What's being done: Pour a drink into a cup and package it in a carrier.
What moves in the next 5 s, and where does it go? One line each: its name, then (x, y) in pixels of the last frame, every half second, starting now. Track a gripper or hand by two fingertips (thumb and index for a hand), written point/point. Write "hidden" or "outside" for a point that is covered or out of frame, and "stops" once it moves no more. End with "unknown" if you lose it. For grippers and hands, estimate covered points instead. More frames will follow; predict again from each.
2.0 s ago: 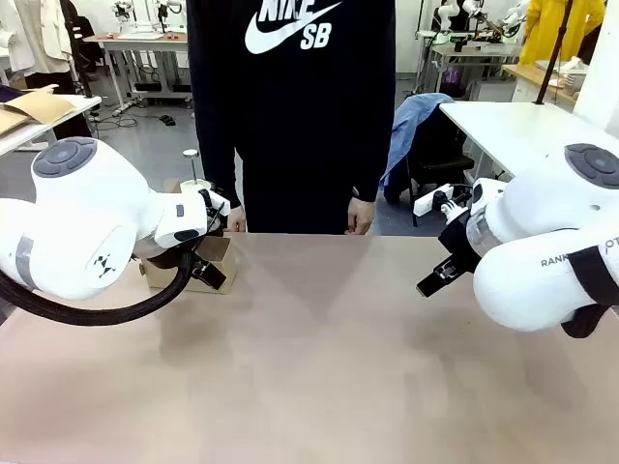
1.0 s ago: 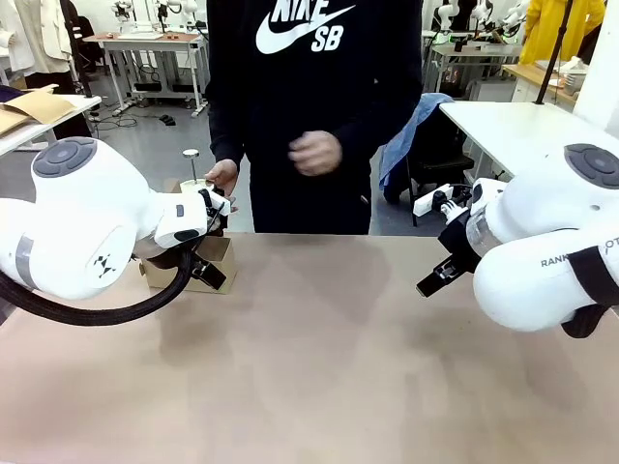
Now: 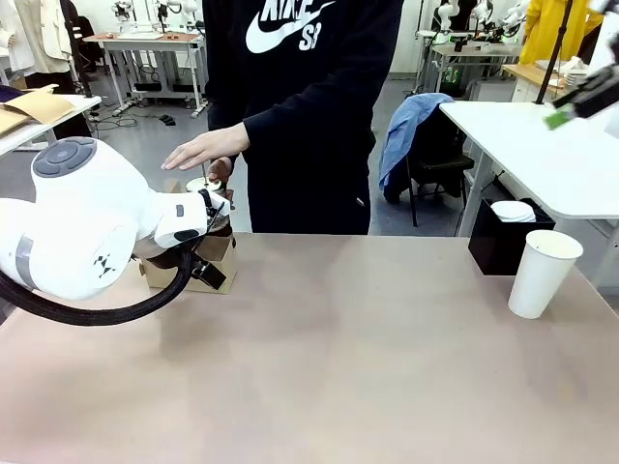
glass French press: (210, 214) (210, 214) (210, 214) (210, 214) (210, 214) (210, 214) (210, 214) (213, 210) (212, 141) (199, 125) (221, 127)
tall white paper cup: (542, 274) (542, 274) (542, 274) (542, 274) (542, 274) (542, 274) (542, 274) (535, 272) (532, 273) (528, 274) (521, 266)
hand on the left: (210, 176)/(212, 189) (210, 176)/(212, 189) (210, 176)/(212, 189) (210, 176)/(212, 189) (210, 177)/(212, 190) (210, 178)/(213, 190) (210, 178)/(213, 190) (209, 176)/(214, 188) (196, 103)/(198, 116) (183, 91)/(182, 104) (207, 90)/(204, 105)
hand on the right: (190, 160)/(162, 167) (191, 165)/(164, 174) (192, 168)/(164, 177) (193, 170)/(167, 178) (193, 169)/(173, 178) (192, 160)/(176, 179) (191, 163)/(179, 181) (202, 165)/(182, 178) (215, 96)/(194, 98) (215, 81)/(196, 73) (237, 81)/(219, 76)
robot's right gripper: (561, 109)/(553, 123) (597, 169)/(608, 188) (591, 199)/(605, 216) (592, 200)/(604, 218) (598, 228)/(609, 252) (582, 251)/(593, 275) (558, 259)/(566, 282) (539, 261)/(548, 285) (520, 265)/(529, 289) (508, 267)/(517, 289) (507, 269)/(516, 289)

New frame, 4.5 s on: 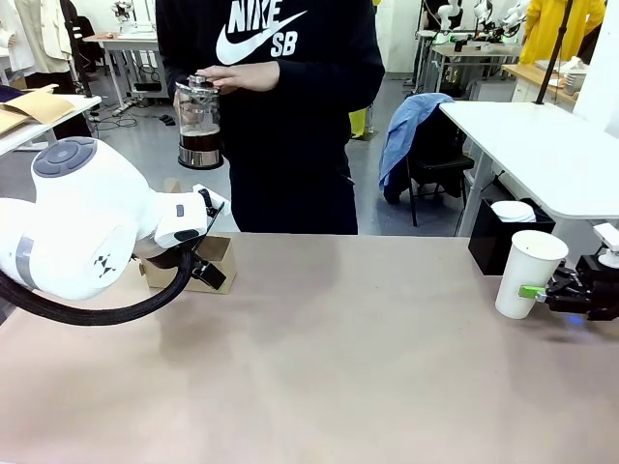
glass French press: (199, 125) (221, 127) (244, 129) (282, 116) (315, 124) (334, 136) (340, 149) (345, 151) (349, 153) (354, 155) (356, 154)
tall white paper cup: (528, 274) (521, 266) (514, 258) (436, 227) (391, 202) (379, 212) stops
hand on the left: (183, 91)/(182, 104) (207, 90)/(204, 105) (232, 89)/(226, 106) (268, 80)/(263, 99) (299, 87)/(295, 103) (324, 101)/(319, 113) (343, 111)/(336, 124) (354, 112)/(347, 126) (364, 112)/(358, 128) (374, 113)/(369, 130) (380, 114)/(375, 130)
hand on the right: (215, 81)/(196, 73) (237, 81)/(219, 76) (260, 81)/(242, 78) (301, 69)/(283, 63) (334, 78)/(324, 74) (345, 89)/(340, 97) (352, 102)/(368, 114) (360, 109)/(378, 125) (368, 116)/(388, 135) (376, 123)/(398, 146) (379, 124)/(399, 148)
robot's right gripper: (508, 267)/(517, 289) (507, 269)/(516, 289) (495, 250)/(496, 267) (427, 223)/(416, 235) (384, 198)/(368, 208) (375, 207)/(358, 216) stops

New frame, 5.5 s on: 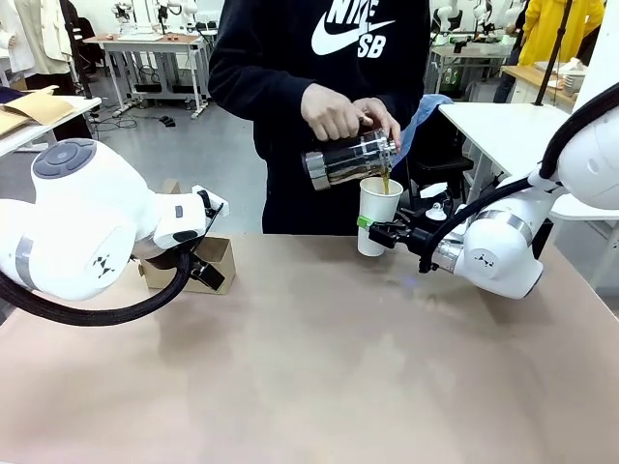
glass French press: (348, 160) (303, 175) (257, 191) (211, 209) (188, 215) stops
white plastic lid: hidden hidden hidden hidden hidden hidden hidden (410, 144) (393, 168) (383, 188) (383, 188)
hand on the left: (370, 121)/(356, 132) (312, 136)/(301, 149) (253, 152)/(246, 165) (220, 175)/(215, 186) (205, 189)/(201, 200) (239, 226)/(233, 231) (305, 211)/(307, 219) (348, 202)/(349, 228) (360, 201)/(358, 238) (362, 202)/(359, 238) (357, 199)/(356, 234)
hand on the right: (368, 120)/(389, 135) (319, 132)/(320, 141) (269, 145)/(251, 147) (214, 164)/(193, 168) (268, 180)/(258, 190) (385, 172)/(395, 184) (463, 180)/(472, 194) (436, 151)/(444, 167) (375, 159)/(382, 174) (361, 180)/(365, 195) (368, 172)/(375, 190)

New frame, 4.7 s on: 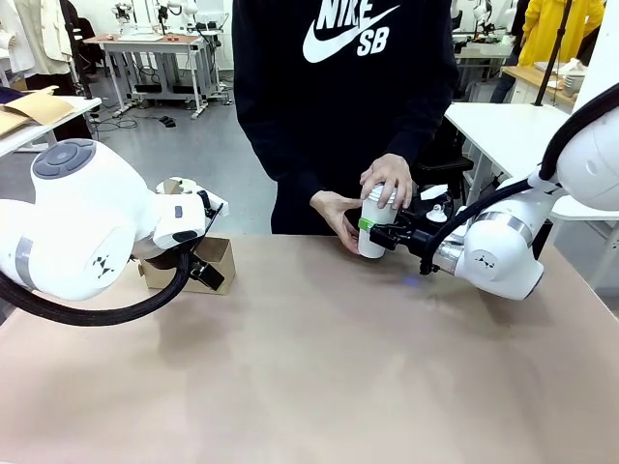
glass French press: (186, 215) (186, 215) (186, 215) (186, 215) (204, 211) (275, 191) (387, 155) (462, 135) hidden hidden hidden
tall white paper cup: (378, 218) (378, 216) (378, 216) (378, 216) (378, 214) (378, 187) (379, 128) (395, 113) (393, 115) stops
white plastic lid: (383, 189) (382, 188) (382, 187) (382, 187) (382, 184) (382, 153) (381, 83) (399, 63) (397, 65) (395, 67) (394, 69)
hand on the left: (363, 203)/(360, 238) (354, 197)/(354, 232) (291, 190)/(288, 213) (202, 183)/(191, 187) (211, 176)/(200, 180) (271, 159)/(262, 168) (367, 138)/(362, 155) (446, 143)/(442, 151) outside outside outside
hand on the right: (362, 181)/(364, 197) (373, 167)/(382, 186) (377, 172)/(387, 188) (366, 186)/(375, 199) (355, 177)/(368, 193) outside outside outside outside outside outside
robot's left gripper: (220, 288)/(189, 266) (220, 288)/(189, 266) (220, 288)/(189, 266) (220, 288)/(189, 266) (220, 288)/(189, 266) (220, 288)/(189, 266) (220, 288)/(189, 266) (220, 288)/(189, 266) (220, 288)/(189, 266) (220, 288)/(189, 266) (200, 244)/(165, 224)
robot's right gripper: (376, 212)/(359, 220) (376, 212)/(359, 220) (375, 212)/(358, 220) (375, 212)/(358, 220) (375, 212)/(358, 220) (378, 183)/(360, 191) (374, 124)/(355, 132) (385, 110)/(368, 119) (382, 116)/(364, 125) stops

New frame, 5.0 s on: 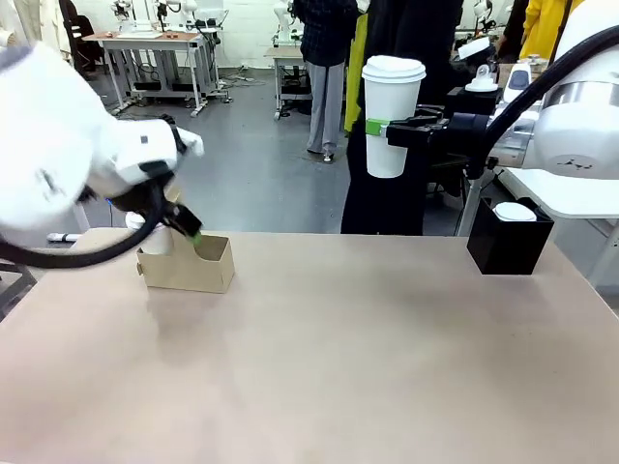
brown cardboard cup carrier: (186, 253) (186, 253) (186, 253) (186, 253) (186, 254) (185, 255) (192, 250) (223, 248) (278, 292) (309, 322) (308, 327)
small white lidded cup: (156, 239) (156, 239) (156, 239) (156, 239) (156, 239) (156, 237) (161, 232) (189, 231) (244, 278) (277, 310) (276, 315)
robot's left gripper: (200, 244)/(165, 224) (166, 182)/(124, 171) (189, 190)/(148, 183) (184, 199)/(177, 198) (184, 198)/(176, 197) (182, 198)/(181, 198) (181, 187)/(180, 187) (220, 177)/(218, 177) (298, 231)/(296, 231) (312, 265)/(311, 265) (314, 264)/(312, 264)

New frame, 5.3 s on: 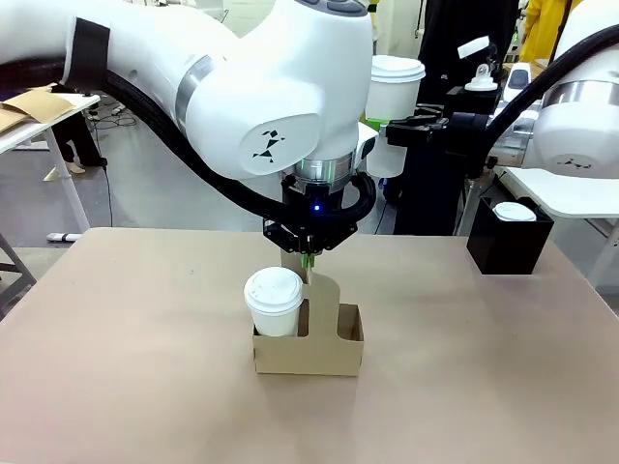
tall white paper cup: (391, 119) (392, 127) (390, 162) (383, 216) (382, 227) (373, 229) (352, 255) (343, 268) (342, 275) (343, 279) (343, 281)
white plastic lid: (394, 69) (396, 79) (396, 118) (389, 178) (386, 190) (382, 190) (357, 217) (347, 233) (345, 241) (346, 247) (346, 250)
hand on the left: outside outside outside (378, 144)/(373, 149) (320, 146)/(317, 151) (307, 145)/(304, 150) (304, 154)/(301, 159) (289, 176)/(287, 181) (283, 192)/(282, 198) (285, 202)/(283, 208) (286, 208)/(284, 215)
hand on the right: outside outside outside (436, 137)/(437, 144) (398, 146)/(402, 151) (386, 154)/(388, 159) (384, 172)/(385, 178) (377, 177)/(379, 182) (379, 188)/(381, 195) (387, 208)/(388, 214) (392, 219)/(393, 226)
robot's left gripper: (323, 263)/(303, 263) (332, 246)/(290, 243) (312, 214)/(262, 203) (212, 223)/(176, 191) (205, 229)/(172, 195) (188, 240)/(159, 207) (173, 235)/(156, 201) stops
robot's right gripper: (383, 115)/(365, 124) (382, 118)/(366, 127) (378, 145)/(371, 156) (366, 210)/(367, 230) (365, 220)/(366, 240) (346, 223)/(360, 248) (322, 251)/(339, 276) (317, 266)/(335, 290) (317, 273)/(337, 296) (317, 277)/(338, 301) (319, 281)/(339, 309)

